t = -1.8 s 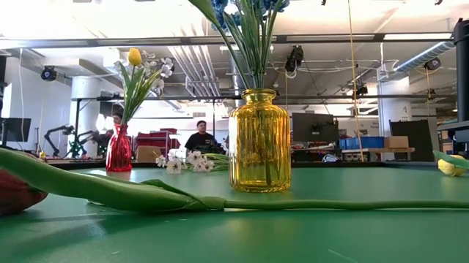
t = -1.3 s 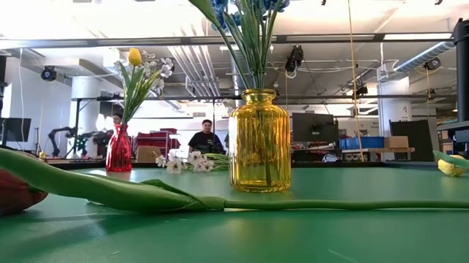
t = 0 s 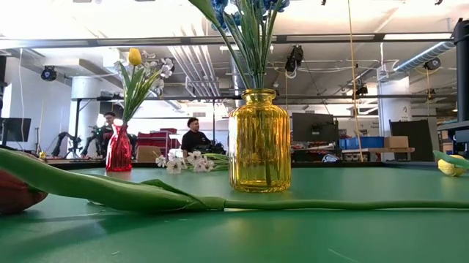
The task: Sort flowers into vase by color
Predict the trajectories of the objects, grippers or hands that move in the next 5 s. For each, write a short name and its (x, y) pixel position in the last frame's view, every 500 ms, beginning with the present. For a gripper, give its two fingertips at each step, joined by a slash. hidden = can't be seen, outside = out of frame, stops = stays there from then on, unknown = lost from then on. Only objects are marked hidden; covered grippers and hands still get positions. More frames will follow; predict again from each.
blue flower bunch: hidden hidden (321, 11) (350, 10) (349, 12) (304, 21) (272, 37) (272, 55) (273, 64) (275, 68) (277, 70)
robot's right gripper: outside outside outside outside outside outside outside (264, 6)/(264, 6) (262, 14)/(262, 14) (261, 22)/(261, 22) (262, 22)/(258, 34)

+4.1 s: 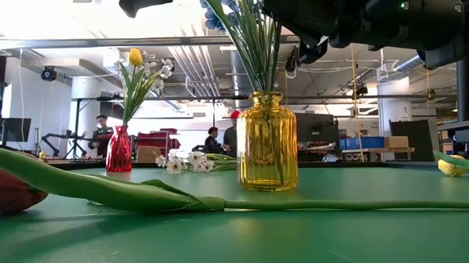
blue flower bunch: (273, 66) (275, 68) (277, 71) (279, 73) (281, 73) (285, 71) (287, 71) (289, 70) (292, 69) stops
robot's right gripper: (262, 14)/(262, 14) (261, 22)/(261, 22) (262, 24)/(257, 39) (269, 17)/(261, 41) (284, 18)/(275, 46) (306, 4)/(293, 39) (337, 1)/(320, 44) outside/(339, 12) (404, 2)/(399, 50) (446, 100)/outside outside

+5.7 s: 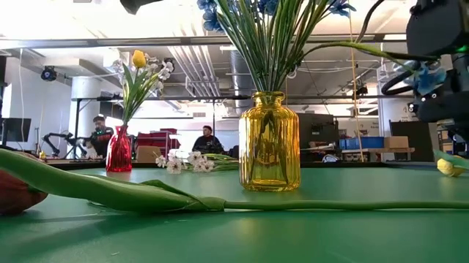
yellow tulip: (452, 164) (450, 164) (450, 163) (449, 161) (439, 149) (412, 99) (347, 16) hidden hidden hidden hidden
robot's right gripper: outside outside outside outside outside (412, 108)/(412, 108) (337, 29)/(337, 29) outside outside outside outside

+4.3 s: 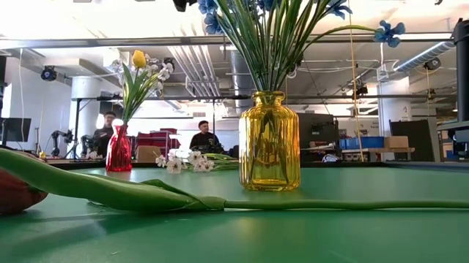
yellow tulip: hidden hidden hidden hidden hidden (126, 33) (129, 45) (128, 56) (126, 65) (125, 76) (124, 85)
robot's left gripper: outside outside outside outside (156, 9)/(156, 9) (129, 39)/(129, 39) (131, 53)/(131, 53) (129, 62)/(129, 62) (127, 64)/(127, 64) (122, 72)/(126, 71) (113, 73)/(126, 72)
robot's right gripper: outside outside outside outside outside/(256, 6) (250, 4)/(255, 12) (250, 7)/(255, 16) stops

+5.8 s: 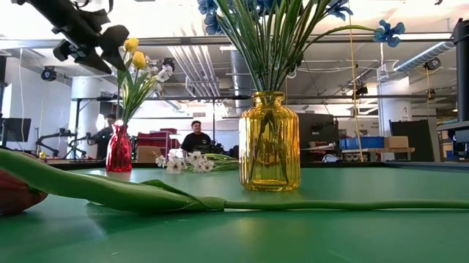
yellow tulip: (123, 88) (123, 89) (123, 89) (124, 89) (123, 88) (122, 90) (123, 91) (128, 93) (131, 95) stops
robot's left gripper: (112, 71)/(124, 69) (117, 83)/(129, 83) (121, 83)/(122, 83) (123, 83)/(123, 83) (122, 86)/(122, 86) (124, 92)/(124, 92) (122, 95)/(122, 95) (119, 99)/(125, 98) (116, 93)/(123, 91) (119, 83)/(124, 79) (120, 79)/(125, 73)
robot's right gripper: (249, 10)/(255, 18) (250, 10)/(255, 19) (250, 11)/(255, 19) (250, 11)/(256, 20) (250, 11)/(256, 20) (250, 11)/(256, 20) (250, 11)/(256, 20) (250, 15)/(255, 22) (256, 41)/(261, 46) (254, 95)/(257, 97) (247, 138)/(248, 139)

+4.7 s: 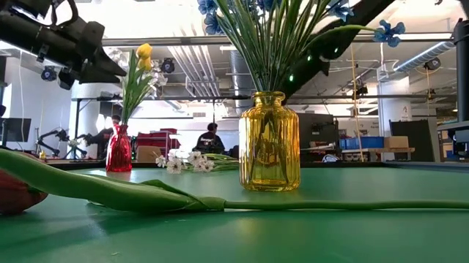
white flower bunch: (207, 161) (207, 161) (207, 161) (206, 161) (207, 159) (209, 161) (210, 162) (210, 162) (210, 162) (208, 160) (218, 131)
robot's left gripper: (120, 81)/(125, 76) (120, 79)/(125, 73) (120, 79)/(125, 73) (120, 79)/(125, 74) (120, 79)/(125, 74) (120, 79)/(125, 74) (120, 79)/(125, 73) (120, 78)/(125, 73) (120, 79)/(125, 74) (120, 79)/(125, 74) (129, 59)/(132, 52)
robot's right gripper: (248, 116)/(251, 117) (244, 147)/(244, 147) (247, 163)/(248, 159) (247, 166)/(250, 162) (245, 166)/(246, 165) (254, 166)/(254, 166) (270, 154)/(270, 154) (247, 153)/(248, 153) (243, 169)/(246, 167) (243, 172)/(243, 172) (251, 134)/(251, 134)

